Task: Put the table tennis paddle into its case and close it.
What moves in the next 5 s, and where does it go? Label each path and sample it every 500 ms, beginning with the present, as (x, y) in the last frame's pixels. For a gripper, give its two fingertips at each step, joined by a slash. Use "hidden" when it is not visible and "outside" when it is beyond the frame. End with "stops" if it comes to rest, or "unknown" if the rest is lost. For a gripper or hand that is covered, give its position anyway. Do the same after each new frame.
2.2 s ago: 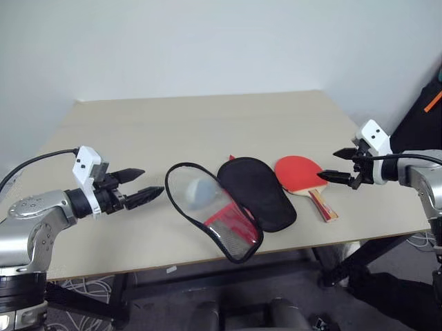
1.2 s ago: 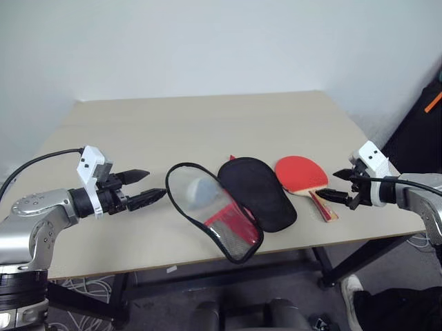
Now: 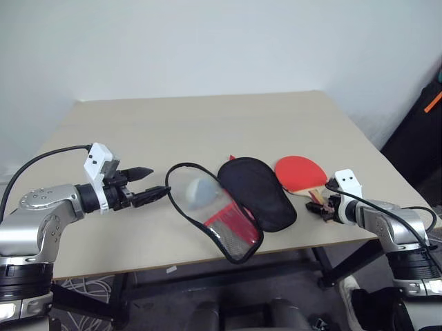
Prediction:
red table tennis paddle: (305, 181) (307, 178) (268, 163) (255, 167) (252, 176) (249, 184) (249, 184) (249, 184) (250, 184) (253, 184) (255, 184)
red and black paddle case: (232, 203) (232, 203) (232, 203) (232, 203) (232, 203) (232, 203) (236, 202) (249, 192) (256, 192) (259, 193) (262, 193)
left gripper: (154, 170)/(171, 188) (154, 170)/(172, 188) (156, 170)/(174, 187) (156, 172)/(174, 189) (155, 175)/(173, 192) (154, 177)/(171, 194) (168, 178)/(176, 188) (227, 175)/(229, 179) (251, 203)/(252, 206) (261, 211)/(261, 214) (272, 212)/(272, 215)
right gripper: (323, 199)/(306, 205) (322, 197)/(314, 200) (287, 186)/(279, 189) (276, 186)/(265, 191) (274, 190)/(260, 195) (271, 193)/(254, 200) (275, 146)/(270, 150) (289, 115)/(289, 118) (315, 136)/(303, 150) (317, 146)/(303, 163) (313, 150)/(300, 168)

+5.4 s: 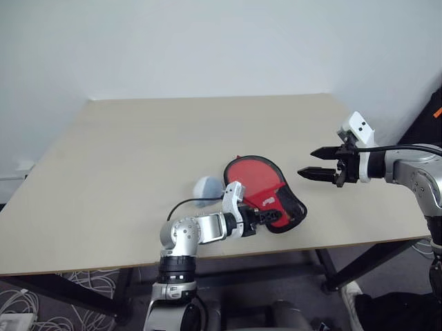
red table tennis paddle: (258, 183) (256, 183) (253, 188) (248, 211) (248, 218) (249, 217) (249, 217) (249, 217) (248, 218) stops
red and black paddle case: (264, 193) (262, 193) (259, 198) (251, 224) (251, 232) (252, 232) (252, 232) (252, 232) (251, 232) stops
blue and white plush zipper charm: (208, 192) (205, 192) (202, 192) (198, 195) (198, 196) (199, 195) (198, 195) (198, 195) (196, 196) (192, 199) (192, 202)
left gripper: (281, 213)/(281, 217) (262, 215)/(262, 219) (256, 222)/(256, 226) (240, 252)/(239, 256) (236, 262)/(235, 267) (235, 250)/(234, 255) (244, 230)/(244, 233) (251, 228)/(251, 231) stops
right gripper: (310, 154)/(297, 172) (308, 153)/(298, 174) (305, 156)/(296, 178) (300, 163)/(293, 187) (296, 164)/(290, 187) (294, 161)/(287, 185) (270, 159)/(262, 181) (233, 163)/(223, 181) (203, 168)/(191, 184) (204, 179)/(193, 196) (205, 187)/(196, 204)

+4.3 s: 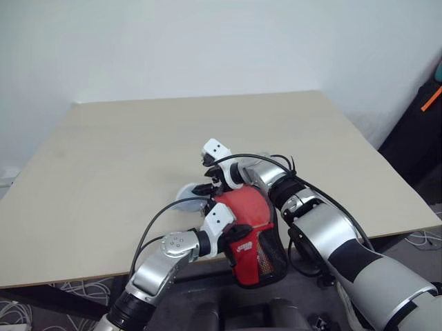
blue and white plush zipper charm: (193, 197) (192, 202) (192, 202) (195, 196) (199, 189) (197, 187) (194, 189) (193, 190) (191, 189) (202, 181) (204, 178)
left gripper: (252, 228)/(252, 230) (252, 228)/(252, 230) (252, 228)/(252, 230) (252, 227)/(252, 230) (252, 227)/(252, 230) (252, 227)/(252, 230) (255, 220)/(255, 223) (256, 216)/(256, 219) (253, 215)/(254, 217) stops
right gripper: (204, 174)/(192, 190) (204, 185)/(195, 204) (205, 189)/(198, 203) (206, 186)/(202, 197) (206, 183)/(206, 190) (202, 183)/(205, 188) (200, 185)/(202, 189) (198, 186)/(200, 190) (196, 185)/(198, 188) (207, 177)/(209, 181) (209, 174)/(210, 178)

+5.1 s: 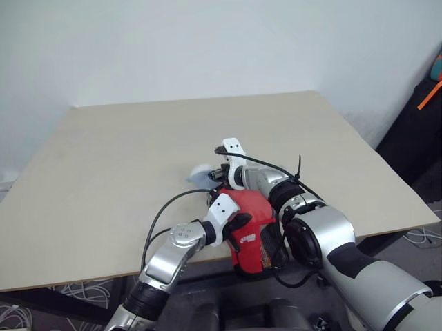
red table tennis paddle: (247, 215) (247, 215) (255, 214) (261, 214) (264, 215) (269, 214) (271, 214) (271, 214) (272, 216) (270, 221) (270, 221)
red and black paddle case: (250, 229) (250, 229) (256, 227) (260, 227) (263, 228) (267, 227) (270, 228) (270, 228) (270, 229) (265, 232) (265, 232)
blue and white plush zipper charm: (204, 177) (218, 161) (253, 150) (272, 153) (282, 162) (298, 170) (318, 186) (323, 210) (310, 230) (305, 243) (322, 213)
left gripper: (251, 215)/(251, 218) (251, 215)/(251, 218) (253, 214)/(253, 217) (255, 214)/(255, 217) (258, 211)/(258, 214) (261, 211)/(261, 214) (264, 210)/(264, 212) (264, 208)/(264, 211) stops
right gripper: (209, 174)/(210, 177) (215, 160)/(217, 163) (249, 151)/(251, 154) (271, 156)/(272, 159) (286, 163)/(288, 168) (303, 172)/(306, 176) (325, 190)/(327, 193) (334, 215)/(331, 219) (326, 234)/(322, 242) (323, 245)/(319, 254) (336, 212)/(331, 217)

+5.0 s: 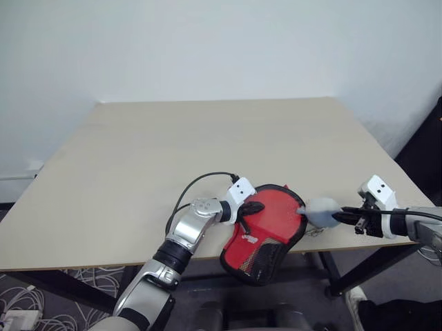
blue and white plush zipper charm: (322, 213) (323, 214) (328, 218) (329, 222) (329, 226) (329, 226) (324, 233) (316, 243) (311, 263) (309, 285) (306, 284)
left gripper: (264, 205)/(264, 208) (264, 205)/(264, 208) (264, 205)/(264, 208) (265, 208)/(265, 210) (273, 214)/(273, 217) (274, 214)/(274, 217) (275, 214)/(275, 217) (277, 214)/(277, 217) stops
right gripper: (336, 212)/(331, 217) (341, 204)/(335, 219) (339, 203)/(333, 216) (338, 208)/(331, 223) (337, 214)/(331, 230) (336, 219)/(331, 226) (331, 225)/(327, 234) (325, 236)/(321, 246) (325, 260)/(320, 272) (318, 286)/(316, 301) (315, 283)/(313, 297)

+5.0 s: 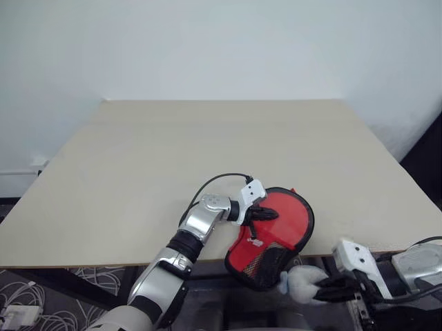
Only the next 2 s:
blue and white plush zipper charm: (306, 284) (309, 259) (282, 296) (272, 317) (279, 314)
right gripper: (315, 283)/(313, 297) (317, 250)/(314, 261) (292, 290)/(291, 306) (282, 321)/(287, 329) (274, 247)/(278, 292)

